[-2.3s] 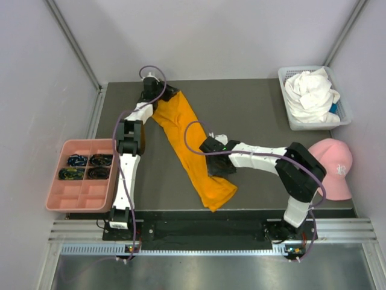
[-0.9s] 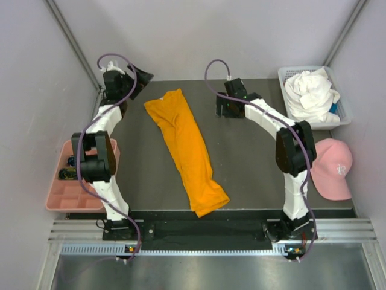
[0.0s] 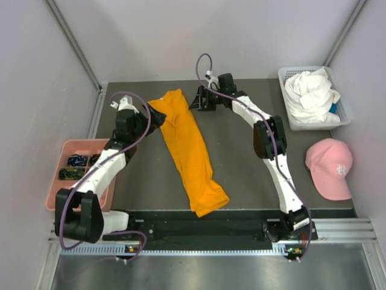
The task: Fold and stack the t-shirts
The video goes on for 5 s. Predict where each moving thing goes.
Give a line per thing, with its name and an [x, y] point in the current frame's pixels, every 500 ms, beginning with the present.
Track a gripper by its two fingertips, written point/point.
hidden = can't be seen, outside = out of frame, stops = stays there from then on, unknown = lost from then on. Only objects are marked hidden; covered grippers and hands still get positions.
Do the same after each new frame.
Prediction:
orange t-shirt: [188, 150] [188, 150] [188, 150] [188, 150] [189, 150] [195, 145] [202, 139] stops
robot's left gripper: [151, 125]/[165, 115] [150, 128]/[164, 118] [150, 131]/[164, 122] [150, 133]/[164, 123] [150, 134]/[164, 124] [150, 134]/[164, 125] [151, 135]/[165, 125] [151, 135]/[165, 126] [166, 123]/[182, 116] [195, 108]/[210, 105] [197, 101]/[212, 99]
robot's right gripper: [189, 109]/[197, 110] [186, 111]/[193, 114] [183, 114]/[190, 116] [187, 116]/[187, 116] [192, 118]/[192, 118] [205, 110]/[205, 110] [220, 108]/[220, 108] [220, 102]/[227, 107] [230, 104]/[240, 108] [235, 132]/[246, 135] [240, 149]/[251, 152]

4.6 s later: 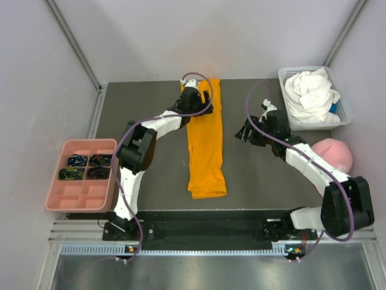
robot's left gripper: [196, 109]/[211, 107] [196, 99]/[211, 98] [194, 103]/[207, 103] [194, 106]/[204, 106] [194, 106]/[204, 106] [193, 107]/[203, 107] [192, 101]/[204, 101] [192, 99]/[203, 99] [192, 102]/[203, 102] [192, 102]/[204, 102] [195, 105]/[201, 105]
robot's right gripper: [236, 135]/[247, 138] [240, 151]/[251, 154] [240, 153]/[251, 156] stops

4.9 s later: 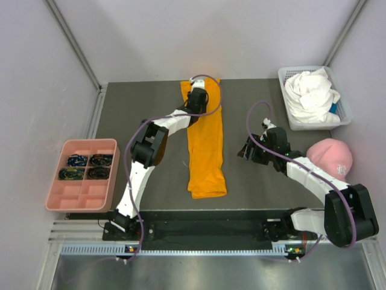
robot's left gripper: [195, 105]/[201, 105] [194, 108]/[199, 108] [192, 110]/[198, 110] [186, 114]/[193, 114] [176, 113]/[184, 112] [160, 110]/[169, 107] [158, 117]/[170, 114] [152, 139]/[164, 135] [151, 145]/[162, 140] stops
robot's right gripper: [238, 155]/[250, 158] [238, 155]/[250, 158] [238, 155]/[250, 158] [238, 155]/[250, 158] [238, 156]/[250, 159] [237, 156]/[249, 159] [235, 158]/[246, 161] [223, 184]/[235, 184] [217, 181]/[227, 180] [217, 184]/[222, 184] [217, 186]/[222, 186]

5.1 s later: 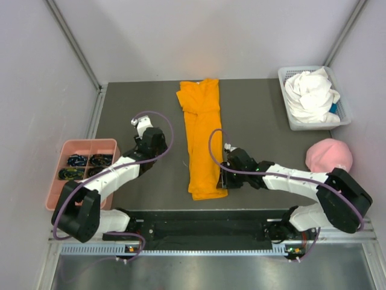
orange t-shirt: [204, 138] [204, 138] [205, 139] [207, 139] [209, 141] [211, 143] [212, 144] stops
robot's left gripper: [151, 147]/[162, 143] [150, 148]/[162, 144] [151, 148]/[162, 144] [152, 150]/[164, 146] [160, 151]/[171, 148] [190, 137]/[203, 138] [192, 141]/[204, 142] [199, 138]/[211, 139] [199, 143]/[211, 142] stops
robot's right gripper: [217, 187]/[222, 186] [219, 188]/[219, 188] [223, 183]/[223, 183] [230, 184]/[230, 184] [239, 190]/[239, 190] [240, 190]/[240, 190] [241, 190]/[241, 190] [241, 190]/[241, 190] [242, 191]/[242, 191] [245, 191]/[246, 191] [254, 193]/[255, 193]

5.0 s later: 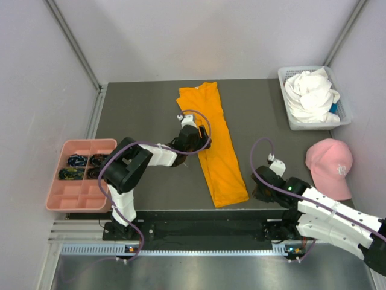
robot's left gripper: [199, 142]/[210, 140] [198, 142]/[210, 140] [198, 142]/[209, 140] [197, 142]/[208, 140] [195, 142]/[206, 140] [195, 142]/[206, 140] [194, 142]/[206, 140] [193, 142]/[204, 140] [179, 133]/[196, 129] [179, 176]/[195, 173] [196, 192]/[211, 191]
robot's right gripper: [254, 193]/[256, 193] [247, 190]/[252, 191] [243, 190]/[247, 191] [243, 191]/[245, 191] [244, 191]/[244, 191] [249, 193]/[249, 193] [251, 193]/[251, 193] [251, 193]/[260, 196] [249, 182]/[259, 185] [247, 169]/[258, 172] [251, 168]/[262, 172]

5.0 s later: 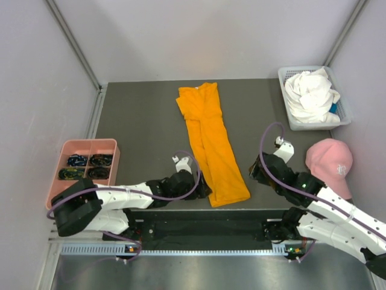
orange t-shirt: [212, 145] [212, 145] [211, 146] [207, 144] [203, 146] stops
robot's left gripper: [196, 192]/[211, 191] [208, 198]/[217, 197] [209, 201]/[209, 201] [197, 197]/[197, 197] [185, 201]/[185, 201] [184, 202]/[184, 202] stops
robot's right gripper: [251, 168]/[262, 172] [253, 170]/[264, 173] [254, 173]/[265, 176] [251, 176]/[263, 179] [240, 186]/[252, 189] [228, 197]/[239, 199] [221, 200]/[232, 201] [219, 204]/[229, 205] [218, 204]/[223, 204] [219, 204]/[220, 205] [220, 205]/[220, 205]

